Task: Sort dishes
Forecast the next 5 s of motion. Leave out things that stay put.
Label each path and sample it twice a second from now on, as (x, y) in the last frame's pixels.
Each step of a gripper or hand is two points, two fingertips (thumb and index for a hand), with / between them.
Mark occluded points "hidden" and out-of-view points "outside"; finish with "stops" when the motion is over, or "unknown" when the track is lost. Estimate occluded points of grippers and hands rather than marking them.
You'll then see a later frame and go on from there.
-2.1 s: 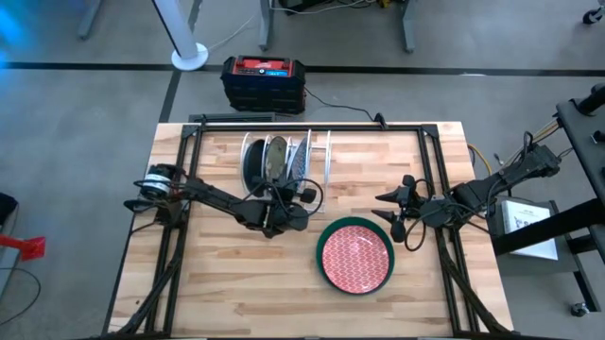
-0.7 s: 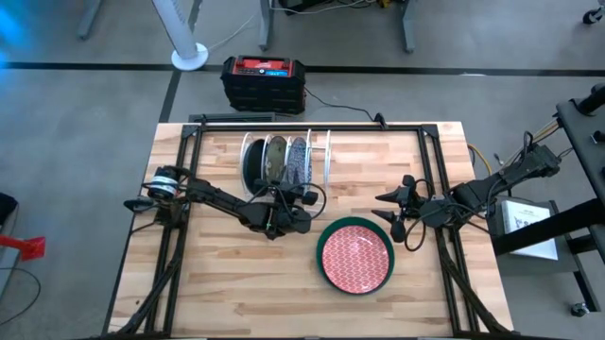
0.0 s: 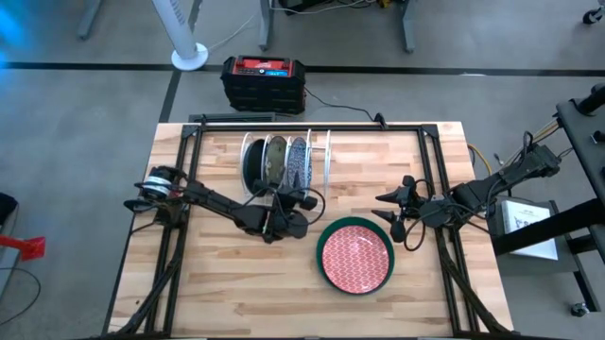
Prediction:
robot's left gripper: (286, 168)/(297, 172) (286, 168)/(297, 173) (283, 171)/(294, 176) (272, 166)/(283, 172) (273, 172)/(273, 172) (263, 170)/(263, 170) (263, 168)/(263, 168) (271, 174)/(271, 174) (312, 222)/(312, 222) (330, 249)/(330, 249) (333, 257)/(333, 257)
robot's right gripper: (372, 210)/(376, 199) (371, 210)/(375, 198) (368, 206)/(371, 194) (347, 200)/(351, 189) (333, 190)/(333, 190) (323, 185)/(323, 185) (327, 173)/(327, 173) (345, 190)/(345, 190) (369, 225)/(369, 225) (378, 237)/(378, 233) (377, 241)/(379, 232)

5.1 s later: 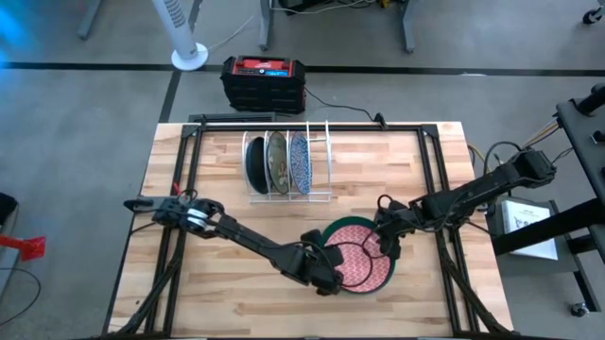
robot's right gripper: (377, 242)/(379, 232) (376, 246)/(377, 236) (374, 249)/(374, 239) (367, 252)/(369, 242) (366, 250)/(366, 246) (368, 242)/(368, 240) (369, 240)/(369, 238) (372, 241)/(373, 231) (371, 245)/(375, 232) stops

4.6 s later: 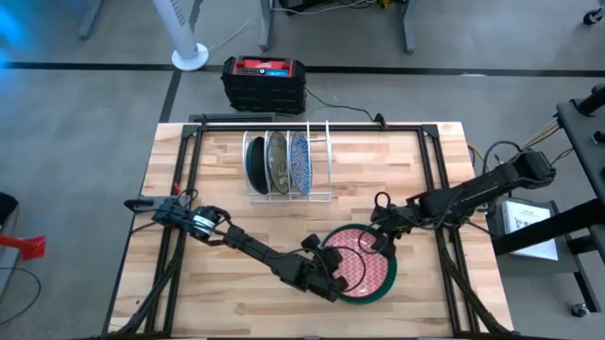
robot's left gripper: (335, 256)/(335, 256) (336, 255)/(336, 255) (336, 255)/(336, 255) (336, 255)/(336, 255) (336, 255)/(336, 255) (337, 254)/(337, 254) (341, 251)/(341, 251) stops
robot's right gripper: (372, 248)/(377, 234) (370, 249)/(374, 235) (370, 250)/(375, 236) (369, 249)/(374, 235) (365, 258)/(368, 244) (365, 247)/(366, 244) (368, 236)/(368, 236) (371, 236)/(371, 236) (368, 242)/(368, 241) (370, 237)/(372, 229) (369, 241)/(372, 228)

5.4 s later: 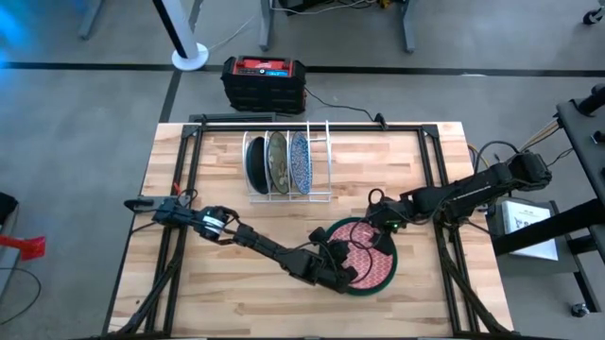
robot's right gripper: (370, 240)/(372, 226) (369, 244)/(371, 230) (366, 247)/(367, 236) (368, 241)/(369, 233) (369, 234)/(371, 221) (370, 242)/(373, 228) (368, 244)/(372, 230) (365, 250)/(368, 237) (364, 247)/(365, 240) (362, 237)/(362, 236) (366, 232)/(366, 232)

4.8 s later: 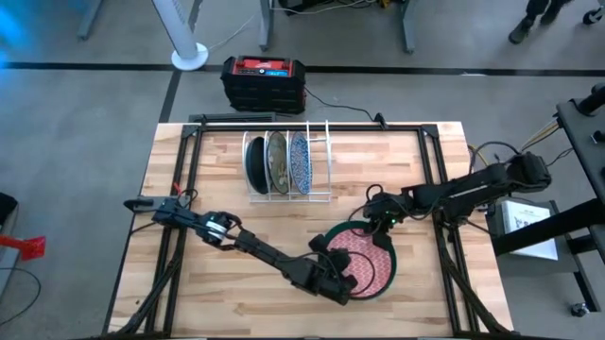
pink patterned plate: (358, 263) (358, 263) (360, 264) (362, 264) (364, 265) (365, 269) (365, 265) (367, 259) (368, 259) (363, 252) (360, 246)
green plate: (358, 261) (358, 261) (359, 261) (361, 260) (363, 261) (367, 266) (366, 263) (368, 257) (368, 257) (362, 251) (357, 245)
passerby's hand: outside outside outside (270, 7)/(277, 12) (205, 18)/(213, 24) (137, 77)/(146, 82) (73, 174)/(86, 175) (45, 329)/(60, 324) outside outside outside
robot's left gripper: (347, 248)/(347, 248) (348, 254)/(348, 254) (346, 265)/(346, 265) (346, 266)/(346, 266) (347, 265)/(347, 265) (349, 265)/(349, 265) (353, 261)/(353, 261) (354, 255)/(354, 255) (355, 245)/(355, 245) (352, 246)/(352, 246) (338, 228)/(343, 235)
robot's right gripper: (364, 232)/(364, 232) (367, 232)/(367, 232) (370, 234)/(370, 234) (373, 244)/(373, 234) (368, 252)/(368, 243) (368, 251)/(368, 249) (367, 244)/(367, 242) (375, 238)/(374, 236) (374, 236)/(374, 235) (371, 233)/(371, 231) (368, 225)/(368, 224)

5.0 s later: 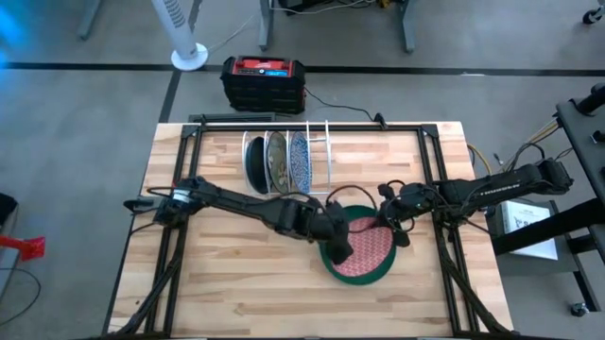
pink patterned plate: (360, 246) (360, 246) (360, 246) (360, 246) (361, 244) (353, 235) (341, 221) (328, 208) (320, 184) (315, 154) (315, 142)
robot's left gripper: (338, 228)/(343, 235) (337, 222)/(346, 234) (343, 225)/(351, 236) (348, 229)/(354, 237) (354, 230)/(355, 231) (357, 230)/(358, 231) (353, 231)/(354, 232) (314, 213)/(315, 214) (301, 189)/(303, 190) (301, 159)/(303, 159) (300, 147)/(302, 147)
robot's right gripper: (368, 225)/(368, 224) (368, 225)/(368, 224) (368, 225)/(368, 225) (368, 226)/(368, 225) (369, 226)/(368, 221) (383, 226)/(382, 216) (399, 220)/(399, 210) (383, 218)/(383, 214) (370, 230)/(370, 230) (362, 234)/(362, 234) (362, 234)/(362, 234)

